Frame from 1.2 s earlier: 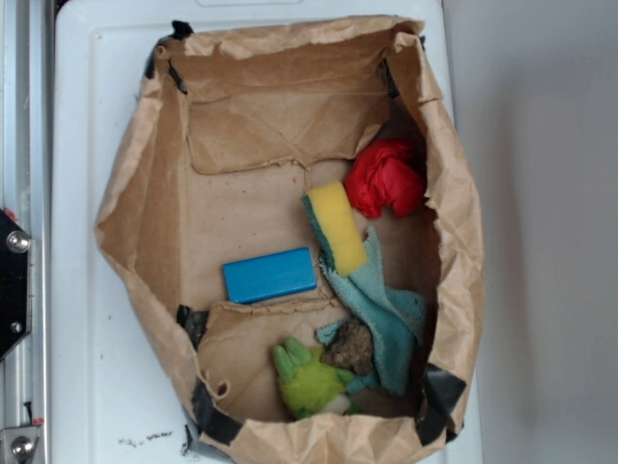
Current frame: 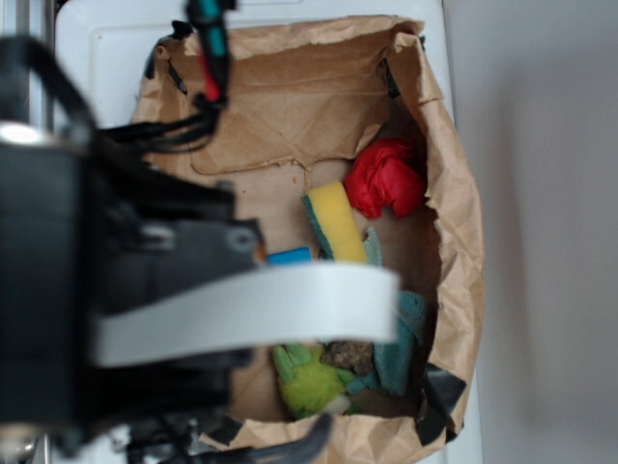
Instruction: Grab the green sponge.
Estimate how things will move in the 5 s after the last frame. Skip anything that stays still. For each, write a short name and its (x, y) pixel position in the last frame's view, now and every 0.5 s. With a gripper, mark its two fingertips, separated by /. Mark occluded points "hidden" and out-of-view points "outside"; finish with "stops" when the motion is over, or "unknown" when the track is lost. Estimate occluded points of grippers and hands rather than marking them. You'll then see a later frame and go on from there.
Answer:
robot's right gripper: (173, 224)/(193, 358) (267, 209)/(291, 329) (301, 204)/(356, 304) (276, 206)/(372, 264) (286, 205)/(380, 249) (290, 208)/(382, 252) (291, 209)/(383, 253) (289, 207)/(378, 239) (291, 206)/(378, 237) (307, 210)/(393, 235) (315, 210)/(399, 232)

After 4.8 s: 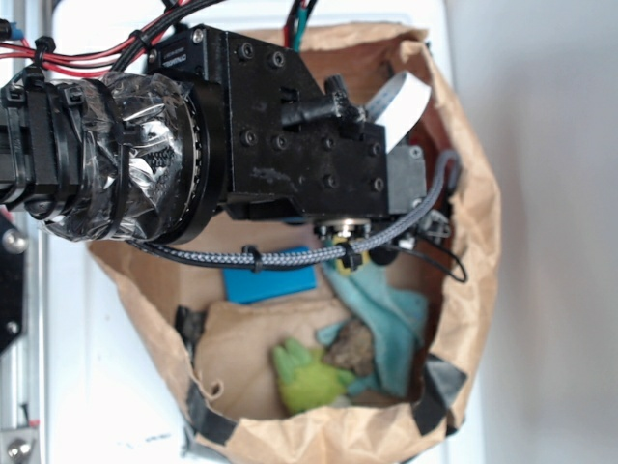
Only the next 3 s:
yellow and green sponge: (334, 228) hidden hidden hidden (333, 254) (322, 251) (311, 233)
teal cloth: (377, 315) (377, 315) (377, 315) (377, 318) (380, 330) (384, 335) (384, 335)
robot's right gripper: (312, 209)/(396, 232) (318, 219)/(402, 240) (309, 223)/(390, 246) (324, 228)/(375, 243) (341, 227)/(380, 249) (348, 219)/(373, 257) (322, 194)/(338, 243)

